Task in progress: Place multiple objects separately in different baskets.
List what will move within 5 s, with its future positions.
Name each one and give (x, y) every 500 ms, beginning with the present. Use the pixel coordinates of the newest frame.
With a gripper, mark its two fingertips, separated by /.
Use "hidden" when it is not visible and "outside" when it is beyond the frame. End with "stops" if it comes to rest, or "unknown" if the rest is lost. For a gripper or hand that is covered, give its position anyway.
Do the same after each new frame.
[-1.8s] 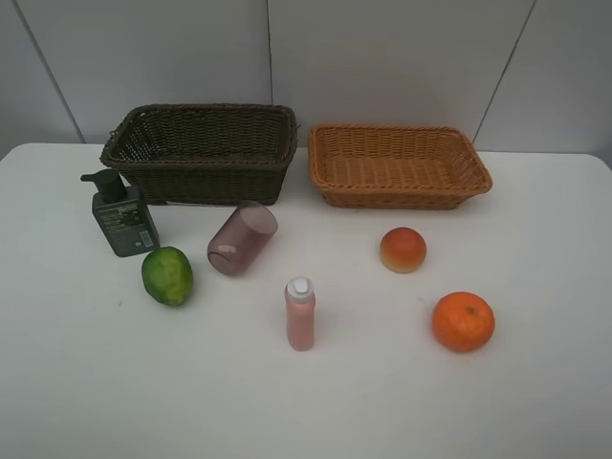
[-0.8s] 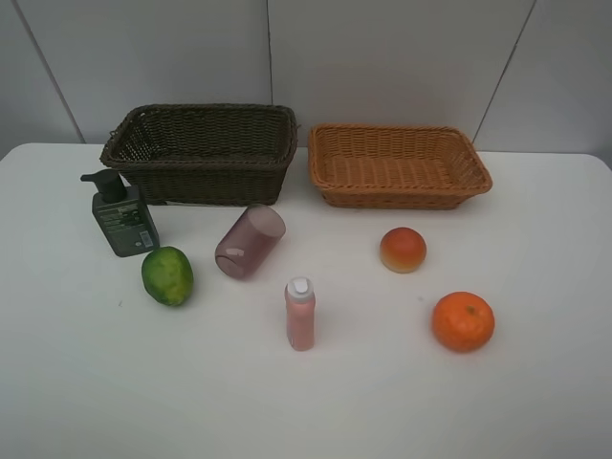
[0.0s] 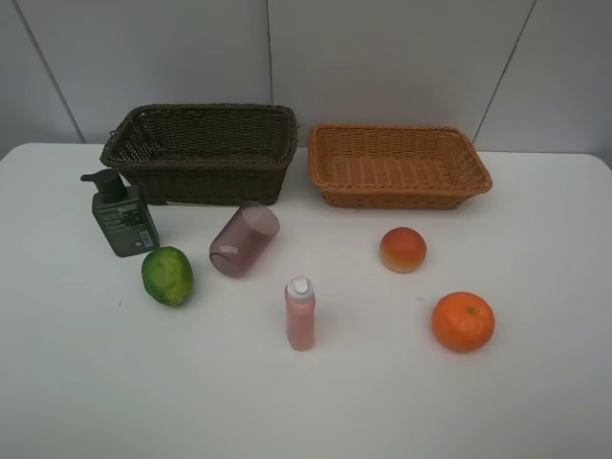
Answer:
red-yellow peach: (403, 250) (403, 250) (403, 250) (403, 250) (403, 250) (403, 250) (403, 250) (405, 250) (408, 251) (409, 249) (419, 208)
right gripper: outside outside (508, 193)/(510, 203) (435, 220)/(453, 220) (388, 228)/(448, 224) (379, 237)/(447, 234) (375, 250)/(440, 248) (377, 257)/(434, 254) (385, 258)/(429, 254) (386, 257)/(430, 253) (394, 220)/(442, 210)

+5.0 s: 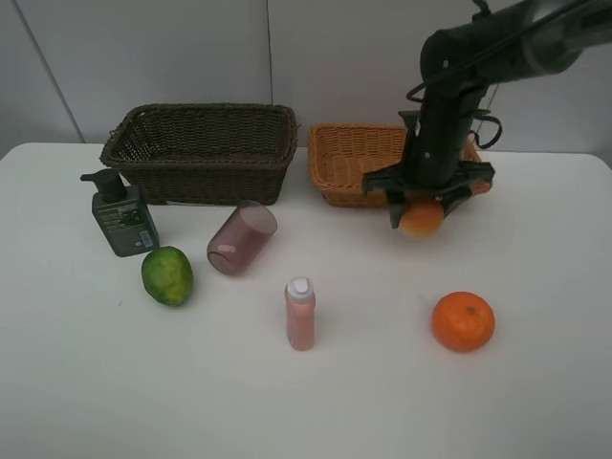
red-yellow peach: (421, 215) (405, 131) (395, 144) (387, 153) (382, 151) (378, 149) stops
right gripper: (395, 227)/(443, 217) (378, 143)/(428, 132) (372, 155)/(415, 146) (365, 160)/(409, 153) (365, 158)/(416, 150) (376, 171)/(435, 161) (416, 221)/(481, 206) (429, 286)/(504, 282) (426, 310)/(503, 315) (426, 317)/(499, 322) (426, 324)/(494, 327)

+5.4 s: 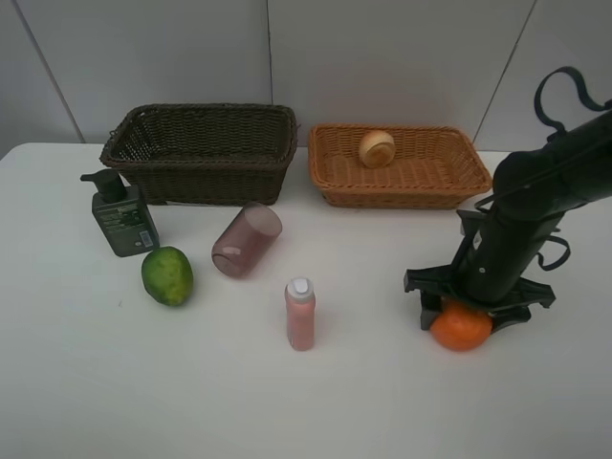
orange: (461, 321) (461, 321) (463, 282) (453, 228) (436, 183) (418, 141) (411, 161) (410, 175) stops
right gripper: (426, 329)/(491, 332) (426, 328)/(491, 331) (425, 291)/(493, 292) (418, 236)/(483, 236) (407, 189)/(463, 189) (395, 144)/(443, 145) (392, 153)/(439, 154) (397, 151)/(451, 150) (363, 162)/(430, 154) (287, 207)/(374, 197) (260, 257)/(353, 246)

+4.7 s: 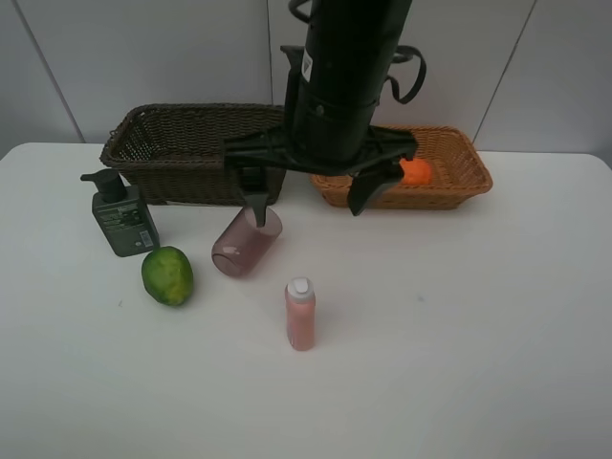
pink bottle with white cap: (300, 314) (300, 314) (300, 314) (300, 314) (302, 314) (305, 315) (302, 312) (278, 222) (273, 112) (244, 81) (249, 115)
right gripper: (260, 226)/(355, 214) (260, 274)/(351, 263) (262, 303)/(349, 292) (266, 317)/(347, 304) (276, 323)/(336, 312) (289, 320)/(320, 316) (286, 318)/(318, 313) (261, 229)/(292, 221) (257, 113)/(289, 107) (228, 82)/(257, 83) (234, 114)/(263, 115)

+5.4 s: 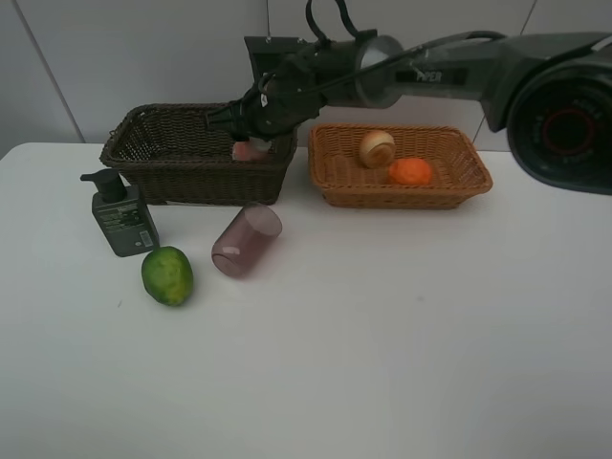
pink bottle with white cap: (253, 144) (260, 158) stops
right gripper: (239, 142)/(268, 143) (235, 132)/(295, 132) (303, 162)/(364, 151) (448, 169)/(526, 171) outside outside outside outside outside outside outside

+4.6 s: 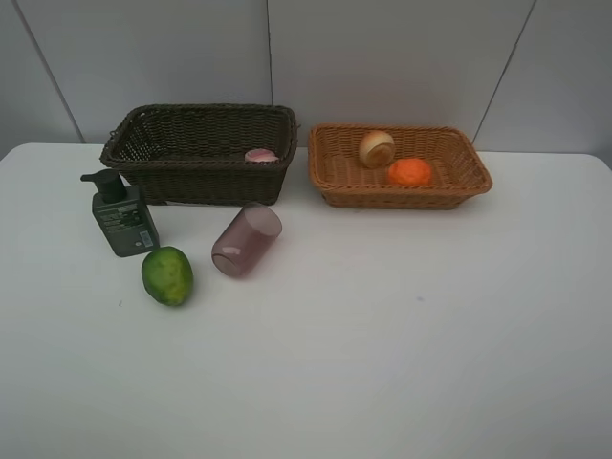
left gripper: outside outside outside outside (84, 190)/(93, 173) (98, 199)/(104, 180) (112, 209)/(116, 188) (122, 218)/(124, 195) (125, 224)/(127, 202) (125, 219)/(129, 206) (124, 218)/(129, 207)

